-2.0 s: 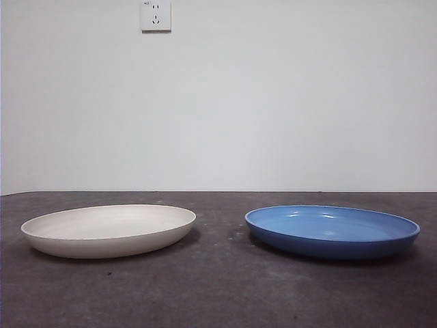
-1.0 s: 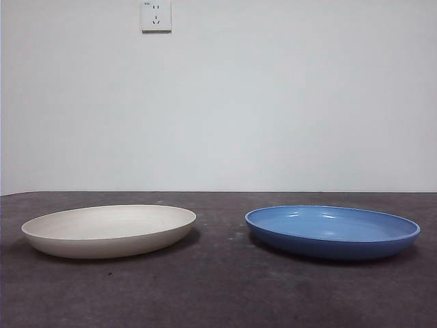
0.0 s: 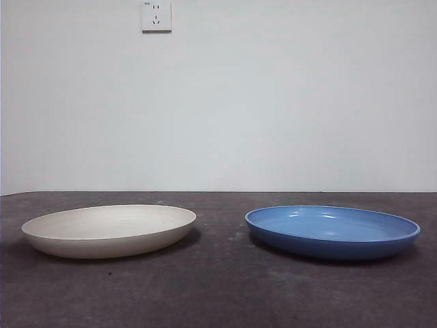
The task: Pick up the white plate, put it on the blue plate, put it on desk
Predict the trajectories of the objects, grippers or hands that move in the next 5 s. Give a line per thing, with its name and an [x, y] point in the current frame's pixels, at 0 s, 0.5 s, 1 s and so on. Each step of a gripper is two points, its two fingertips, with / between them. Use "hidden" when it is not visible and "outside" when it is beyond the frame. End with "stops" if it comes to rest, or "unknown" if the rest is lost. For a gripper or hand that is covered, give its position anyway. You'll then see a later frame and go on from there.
white plate: [109, 231] [109, 231] [109, 231] [109, 231] [109, 231] [109, 231] [109, 231] [112, 231] [139, 199] [184, 142] [251, 133]
left gripper: outside outside [0, 52]/[27, 33] [3, 118]/[56, 103] [13, 182]/[69, 169] [22, 219]/[75, 207] [26, 235]/[67, 228] [43, 230]/[50, 230] [68, 196]/[75, 197] [111, 138]/[117, 139] [173, 131]/[179, 132]

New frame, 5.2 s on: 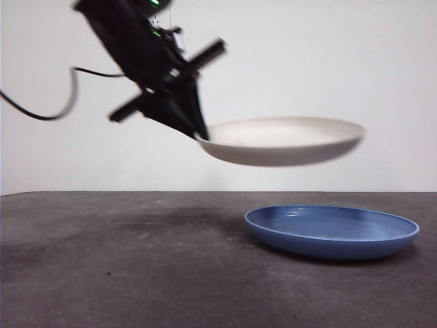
white plate: [281, 141] [324, 192] [328, 216] [330, 221] stops
left gripper: [201, 141]/[207, 141] [243, 184]/[248, 183] [248, 204]/[256, 198] [237, 186]/[269, 174] [171, 20]/[200, 1] [119, 14]/[143, 0] [103, 33]/[128, 0] stops
right gripper: outside outside outside outside outside outside outside [414, 133]/[436, 148] [382, 193]/[433, 206] [383, 224]/[423, 233] [392, 232]/[412, 234]

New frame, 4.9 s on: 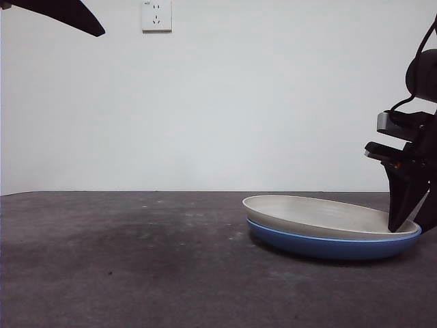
white plate: [330, 221] [328, 222] [323, 210] [298, 171] [245, 159] [215, 187] [210, 214] [211, 218] stops
blue plate: [334, 234] [332, 234] [328, 220] [303, 181] [248, 171] [220, 200] [213, 225] stops
right gripper: [391, 232]/[414, 234] [395, 232]/[404, 232] [390, 208]/[399, 208] [364, 167]/[372, 167] [313, 158]/[320, 159] [285, 188]/[292, 188] [277, 215]/[286, 216] [272, 212]/[293, 218] [274, 172]/[308, 188] [302, 89]/[337, 107] [360, 4]/[394, 42]

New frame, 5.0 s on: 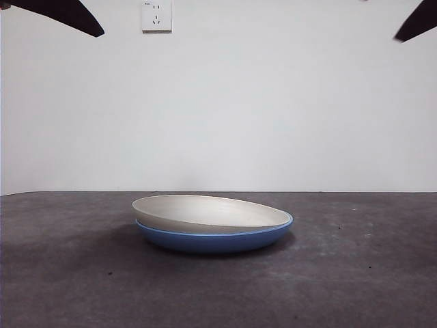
left gripper: [103, 33]/[128, 0] [103, 33]/[128, 0] [108, 23]/[121, 0] [113, 15]/[120, 6] [114, 14]/[119, 8] outside outside outside outside outside outside
right gripper: [363, 0]/[396, 40] [389, 0]/[419, 14] [399, 0]/[413, 4] outside outside outside outside outside outside outside outside

